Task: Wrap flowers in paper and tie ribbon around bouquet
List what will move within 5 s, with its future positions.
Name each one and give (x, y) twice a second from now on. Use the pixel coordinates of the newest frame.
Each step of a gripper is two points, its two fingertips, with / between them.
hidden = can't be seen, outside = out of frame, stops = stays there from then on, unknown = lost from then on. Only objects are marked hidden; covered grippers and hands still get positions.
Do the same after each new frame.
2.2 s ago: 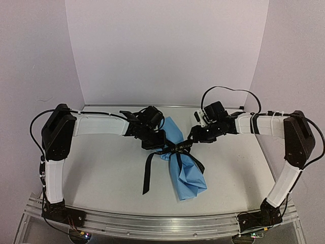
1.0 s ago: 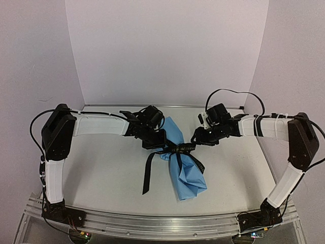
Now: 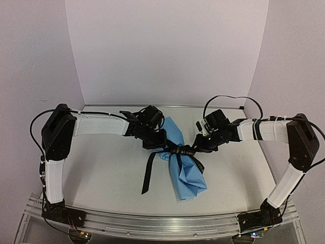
blue paper-wrapped bouquet: (179, 160) (179, 160) (179, 160) (179, 159) (178, 159) (177, 159) (166, 162) stops
black printed ribbon: (172, 159) (172, 159) (171, 158) (170, 158) (168, 159) (165, 160) (159, 165) stops
left gripper: (168, 142)/(166, 145) (164, 146)/(161, 150) (160, 148)/(157, 151) (157, 149)/(155, 153) (156, 149)/(153, 153) (155, 148)/(152, 151) (151, 147)/(149, 151) stops
right gripper: (192, 147)/(194, 150) (197, 146)/(199, 148) (203, 147)/(205, 150) (204, 149)/(206, 152) (196, 154)/(198, 157) (187, 159)/(189, 162) (177, 165)/(179, 168) (178, 163)/(181, 167) (181, 160)/(185, 164) (182, 162)/(187, 167) (183, 159)/(186, 162)

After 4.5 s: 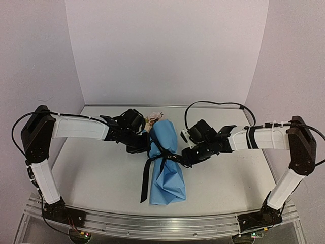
left gripper: (151, 147)/(148, 150) (150, 148)/(148, 151) (149, 148)/(147, 152) (148, 149)/(145, 152) (146, 150)/(143, 153) (145, 151)/(142, 154) (144, 151)/(142, 154) (144, 151)/(142, 153) (146, 148)/(143, 151) (150, 144)/(142, 149) (152, 145)/(141, 150)
right gripper: (182, 162)/(187, 167) (183, 159)/(186, 162) (182, 158)/(185, 162) (179, 160)/(184, 165) (175, 162)/(182, 168) (176, 163)/(183, 169) (183, 163)/(188, 169) (188, 164)/(191, 169) (184, 166)/(187, 170) (186, 166)/(188, 169) (193, 169)/(195, 172)

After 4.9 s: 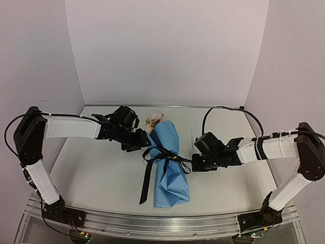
left gripper: (151, 144)/(141, 149) (153, 148)/(143, 153) (154, 151)/(145, 157) (155, 155)/(148, 160) (155, 157)/(152, 160) (146, 153)/(144, 156) (149, 149)/(146, 151) (151, 145)/(147, 148) (153, 146)/(144, 150) (153, 152)/(143, 156) (152, 156)/(142, 161)
right gripper: (192, 168)/(193, 171) (196, 172)/(198, 175) (200, 175)/(202, 178) (203, 177)/(204, 180) (204, 177)/(205, 180) (200, 176)/(201, 179) (193, 177)/(195, 180) (190, 177)/(192, 180) (196, 178)/(198, 181) (198, 178)/(200, 181) (199, 177)/(201, 180)

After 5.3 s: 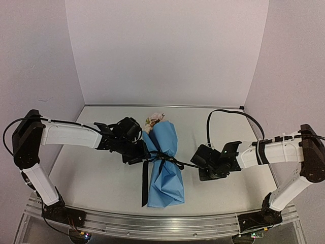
left gripper: (151, 157)/(142, 162) (153, 159)/(149, 161) (151, 152)/(148, 155) (151, 148)/(149, 150) (151, 149)/(149, 152) stops
right gripper: (199, 177)/(201, 180) (200, 176)/(202, 179) (200, 168)/(202, 171) (197, 160)/(199, 164) (191, 160)/(195, 166) (180, 166)/(185, 171) (180, 165)/(183, 170) (182, 162)/(185, 167) (182, 161)/(185, 166) (178, 166)/(182, 171) (177, 165)/(180, 168)

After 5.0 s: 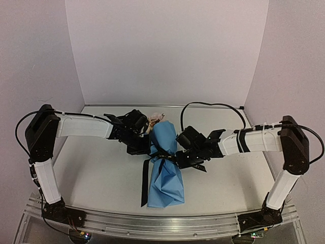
black printed ribbon: (165, 166) (164, 166) (159, 166) (158, 165) (157, 165) (157, 164) stops
left gripper: (151, 150)/(149, 153) (147, 151)/(145, 154) (143, 153)/(141, 155) (140, 154)/(138, 156) (135, 154)/(133, 156) (132, 155)/(130, 157) (131, 154)/(129, 156) (131, 154)/(129, 156) (131, 152)/(129, 155) (132, 148)/(128, 151) (131, 138)/(121, 145)
right gripper: (177, 165)/(180, 168) (183, 164)/(185, 167) (187, 162)/(189, 164) (188, 163)/(190, 166) (189, 166)/(190, 168) (189, 167)/(191, 170) (189, 168)/(191, 171) (189, 168)/(191, 171) (189, 169)/(191, 172) (191, 170)/(193, 173) (194, 166)/(202, 168)

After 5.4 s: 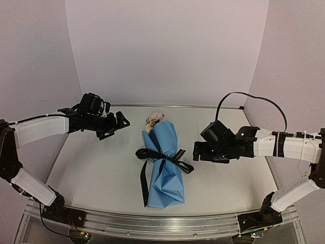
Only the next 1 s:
left gripper: (130, 124)/(114, 134) (129, 113)/(115, 121) (126, 105)/(112, 115)
right gripper: (194, 160)/(212, 162) (212, 131)/(230, 137) (218, 123)/(235, 130)

